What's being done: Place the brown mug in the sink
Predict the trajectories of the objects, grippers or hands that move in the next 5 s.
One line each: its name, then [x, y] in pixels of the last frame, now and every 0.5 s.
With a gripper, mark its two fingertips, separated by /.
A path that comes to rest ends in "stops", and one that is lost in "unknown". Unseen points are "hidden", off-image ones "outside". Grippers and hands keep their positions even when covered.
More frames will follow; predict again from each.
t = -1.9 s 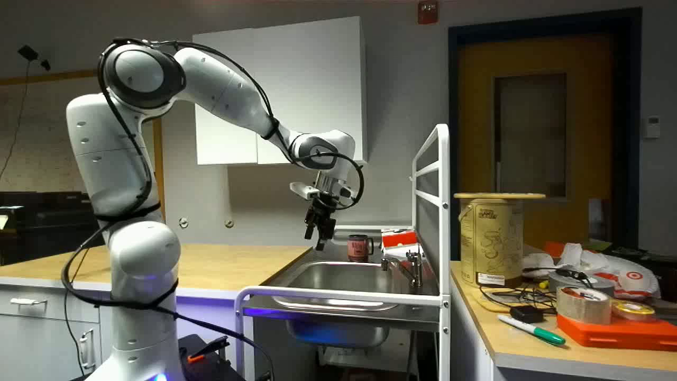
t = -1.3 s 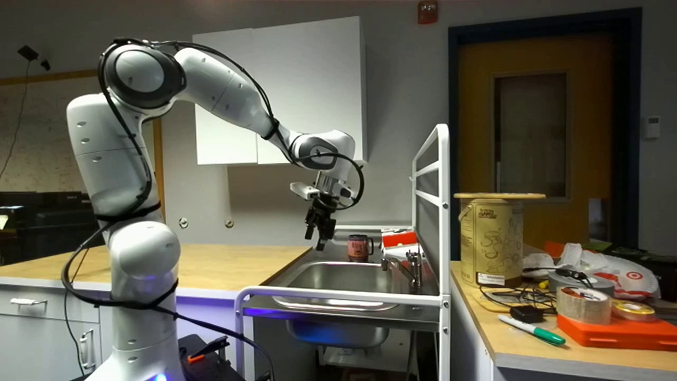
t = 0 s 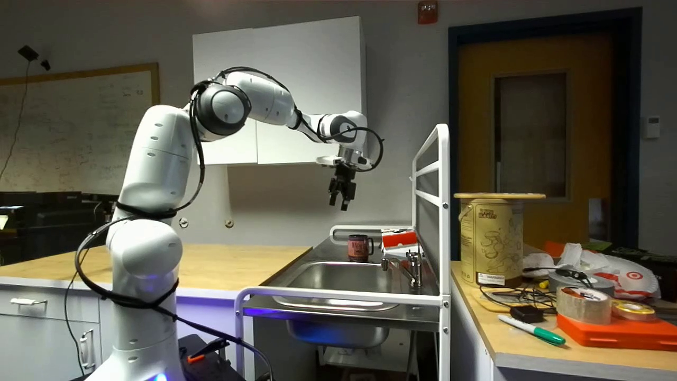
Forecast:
gripper: [344, 210]/[332, 206] [348, 209]/[337, 204] [349, 216]/[337, 211] [339, 216]/[332, 211] [342, 220]/[337, 215] [348, 226]/[347, 221] [350, 232]/[351, 228] [351, 240]/[353, 238] [351, 244]/[354, 242] [352, 237]/[355, 235] [354, 235]/[356, 233]

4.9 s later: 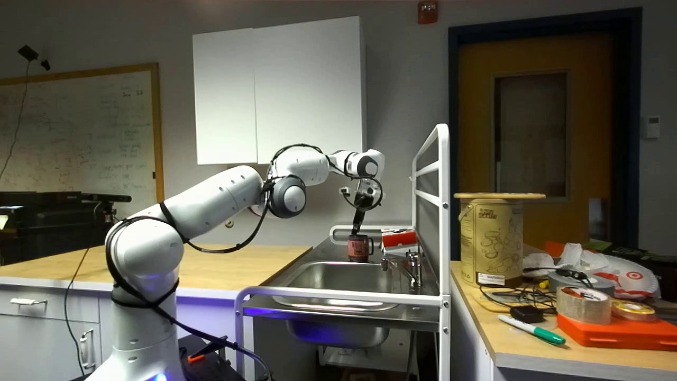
brown mug: [360, 249] [360, 249] [360, 249] [360, 249] [360, 249] [355, 248] [351, 247] [351, 247] [355, 243] [358, 235] [354, 233]
gripper: [354, 235]/[356, 232] [354, 237]/[356, 235] [353, 237]/[355, 234] [353, 237]/[354, 233] [351, 243]/[353, 240] [350, 248]/[352, 247] [350, 249]/[350, 249] [350, 248]/[350, 248] [354, 243]/[354, 243] [358, 234]/[359, 233] [352, 233]/[351, 232]

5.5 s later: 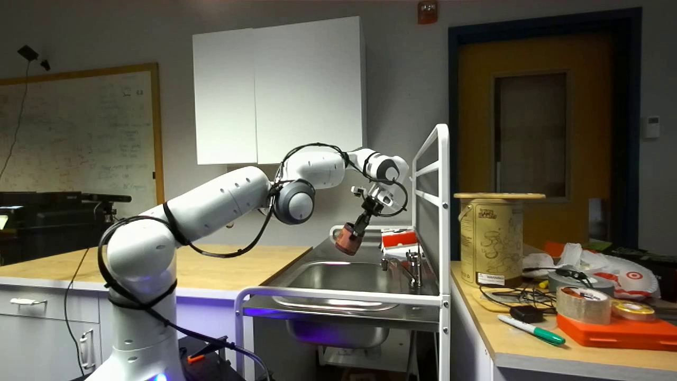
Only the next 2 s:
brown mug: [349, 239] [350, 255] [356, 267] [367, 276] [372, 275]
gripper: [351, 240]/[351, 240] [350, 253]/[350, 253] [351, 266]/[351, 266] [360, 271]/[361, 271] [367, 271]/[368, 272]

